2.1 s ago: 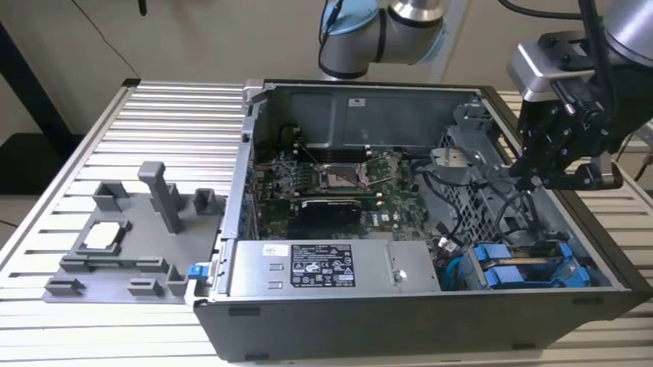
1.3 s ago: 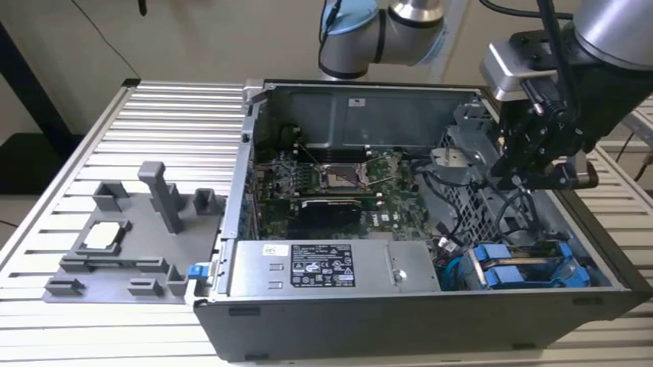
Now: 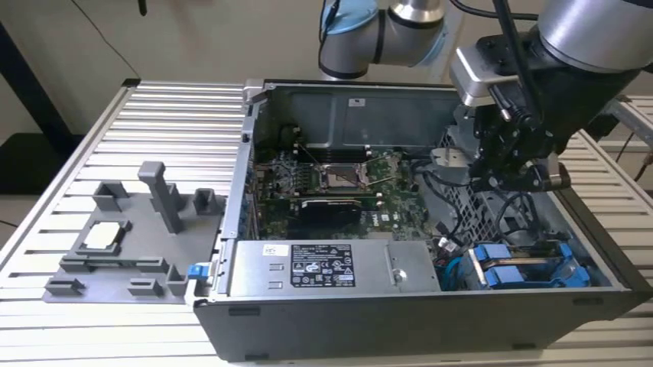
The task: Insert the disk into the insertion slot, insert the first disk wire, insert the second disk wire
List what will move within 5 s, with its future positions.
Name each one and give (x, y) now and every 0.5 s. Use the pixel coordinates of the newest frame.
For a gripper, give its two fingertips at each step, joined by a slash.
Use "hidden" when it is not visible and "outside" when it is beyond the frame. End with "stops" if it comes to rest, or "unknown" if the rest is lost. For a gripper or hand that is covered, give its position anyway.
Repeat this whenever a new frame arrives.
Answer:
gripper: (477, 175)/(483, 187) (473, 178)/(479, 190) (472, 178)/(479, 190) (475, 178)/(481, 190) (475, 178)/(481, 190) (476, 182)/(479, 187) (477, 182)/(479, 187) (477, 182)/(479, 187) (477, 182)/(479, 187) (479, 188)/(481, 192) (484, 199)/(486, 203)

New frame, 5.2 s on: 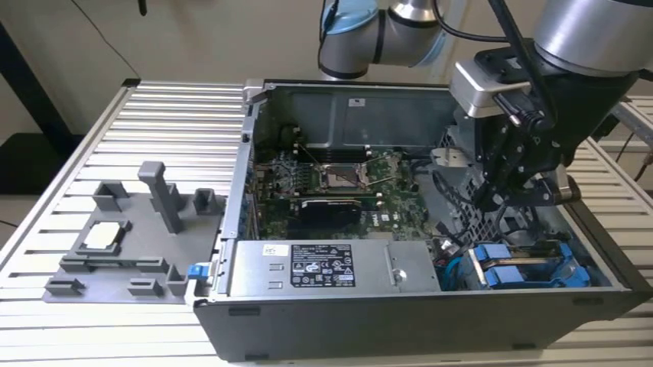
black disk cable with connector: (452, 192) (455, 194) (458, 196) (464, 198) (469, 199) (474, 200) (478, 201) (479, 202) (481, 204) stops
gripper: (485, 203)/(488, 207) (486, 207)/(489, 211) (487, 210)/(490, 215) (495, 213)/(498, 217) (504, 216)/(507, 220) (511, 222)/(514, 226) (516, 226)/(519, 230) (521, 230)/(524, 234) stops

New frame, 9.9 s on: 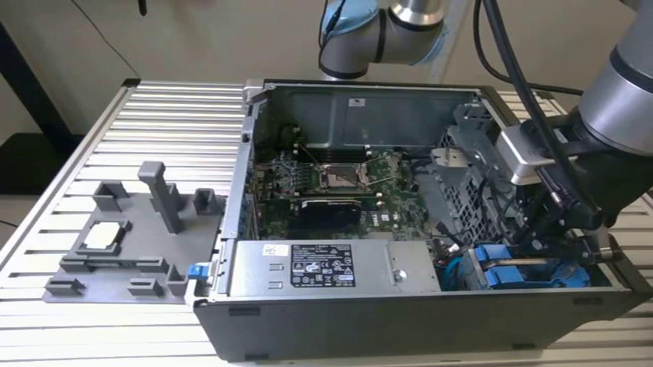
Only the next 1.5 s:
gripper: (525, 242)/(527, 246) (523, 239)/(529, 250) (526, 235)/(532, 246) (533, 226)/(540, 238)

